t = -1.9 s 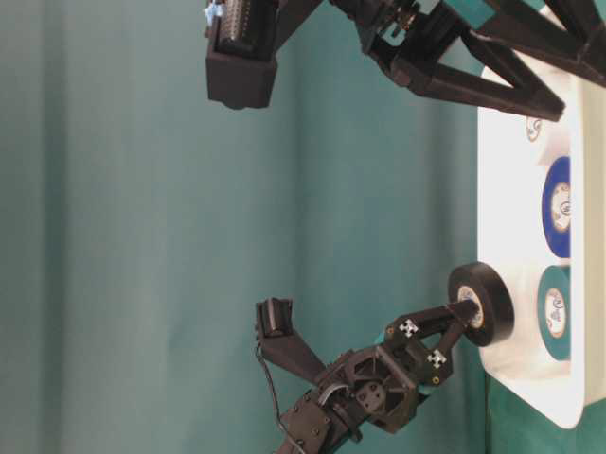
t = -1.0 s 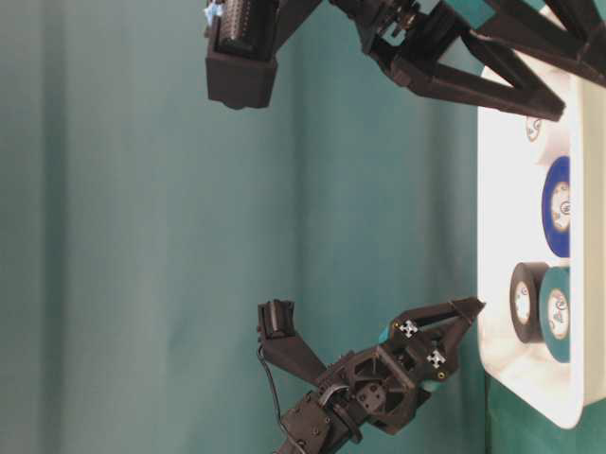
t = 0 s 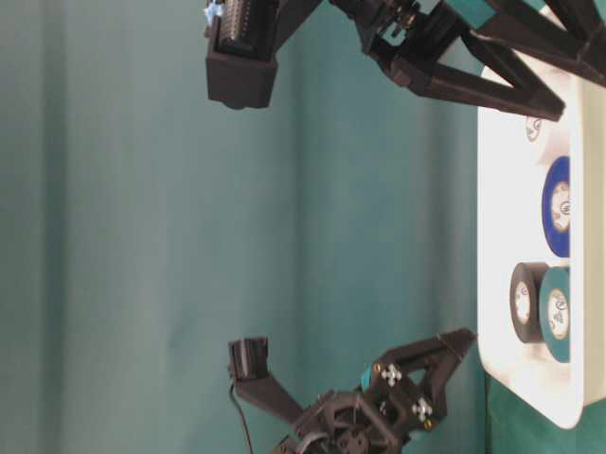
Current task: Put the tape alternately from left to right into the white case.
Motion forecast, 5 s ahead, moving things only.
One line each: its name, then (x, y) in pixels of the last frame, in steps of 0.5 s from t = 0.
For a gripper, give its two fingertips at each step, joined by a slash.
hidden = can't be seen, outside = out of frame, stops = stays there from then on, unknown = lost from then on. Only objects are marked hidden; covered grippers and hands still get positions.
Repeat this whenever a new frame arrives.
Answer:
left gripper: (475, 336)/(467, 331) (506, 372)/(480, 363) (543, 412)/(503, 394) (570, 440)/(525, 414) stops
right gripper: (604, 81)/(562, 113) (604, 81)/(562, 113) (604, 82)/(562, 113) (604, 103)/(574, 135) (604, 161)/(597, 192) (604, 216)/(604, 241) (604, 233)/(604, 251) (604, 239)/(604, 254) (604, 258)/(604, 264) (604, 267)/(604, 269) (604, 251)/(595, 256)

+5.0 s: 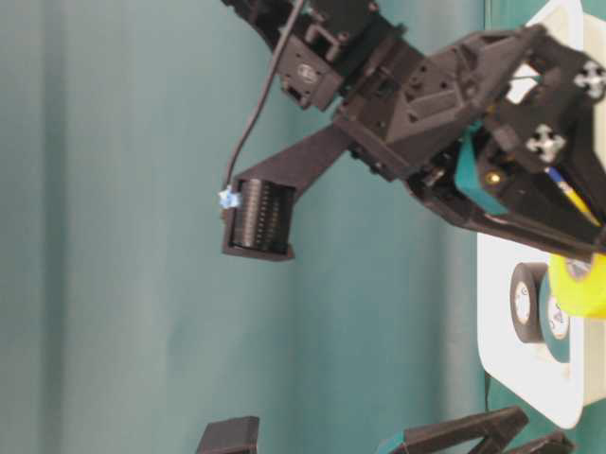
yellow tape roll: (593, 247) (576, 209) (545, 157) (524, 114) (518, 104) (532, 102) (553, 101) stops
left gripper: (571, 443)/(526, 415) (571, 443)/(526, 415) (574, 444)/(529, 417) (576, 446)/(531, 420) (577, 446)/(531, 420) (577, 446)/(531, 420) (577, 446)/(531, 420) (577, 446)/(531, 420) (577, 446)/(531, 420) (578, 447)/(532, 420) (584, 451)/(538, 421)
right gripper: (604, 251)/(595, 255) (604, 211)/(574, 215) (578, 160)/(537, 165) (551, 122)/(513, 123) (543, 113)/(508, 113) (545, 113)/(509, 112) (552, 113)/(511, 112) (553, 111)/(512, 110) (561, 95)/(516, 99) (579, 64)/(530, 80) (585, 60)/(537, 76)

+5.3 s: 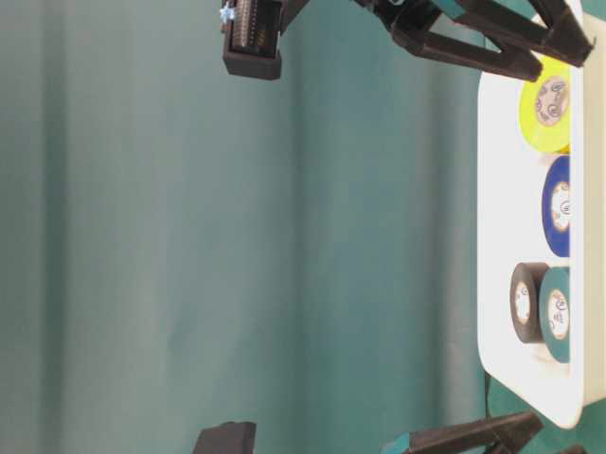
left gripper: (587, 452)/(542, 421) (604, 438)/(587, 396) (604, 385)/(604, 339) (604, 321)/(604, 279) (604, 270)/(604, 242) (604, 250)/(604, 233) (604, 242)/(604, 232) (604, 237)/(604, 232) (604, 239)/(604, 235) (604, 256)/(604, 251) (604, 278)/(604, 274)
right gripper: (589, 58)/(541, 74) (595, 57)/(547, 73) (597, 57)/(548, 73) (597, 57)/(548, 73) (600, 57)/(551, 73) stops

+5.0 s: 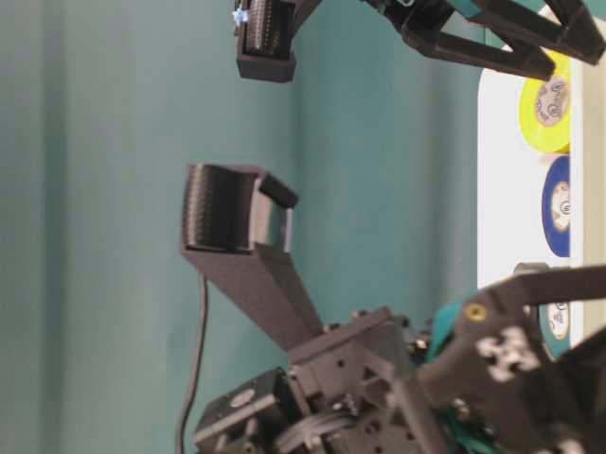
red tape roll: hidden (602, 265) (528, 251) (478, 242) (476, 239) (487, 220) (496, 186) stops
left gripper: (604, 279)/(604, 274) (604, 260)/(598, 257) (525, 249)/(519, 247) (472, 242)/(466, 241) (469, 239)/(465, 238) (481, 233)/(474, 231) (489, 229)/(478, 225) (486, 244)/(475, 239) (527, 283)/(492, 268) (568, 322)/(508, 298) (595, 342)/(533, 311)

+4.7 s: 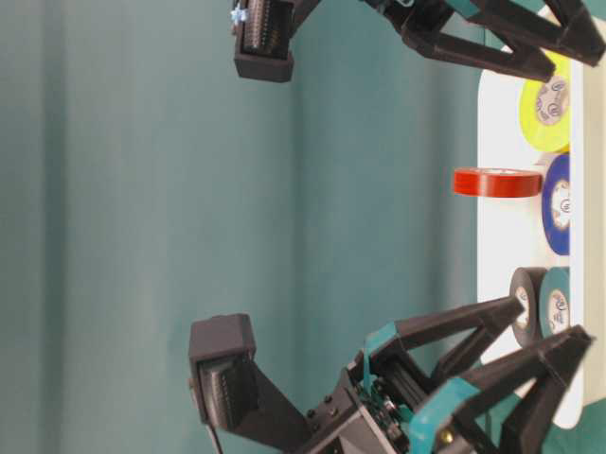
left gripper: (591, 335)/(523, 305) (598, 348)/(541, 316) (604, 361)/(559, 328) (604, 368)/(561, 335) (597, 408)/(537, 366) (573, 436)/(515, 400) (547, 452)/(497, 432) outside outside outside outside
right gripper: (601, 59)/(554, 75) (602, 60)/(554, 76) (602, 61)/(554, 78) (602, 61)/(554, 78) (572, 38)/(527, 60) (538, 16)/(501, 41) (510, 0)/(480, 25) (492, 0)/(464, 11) outside outside outside

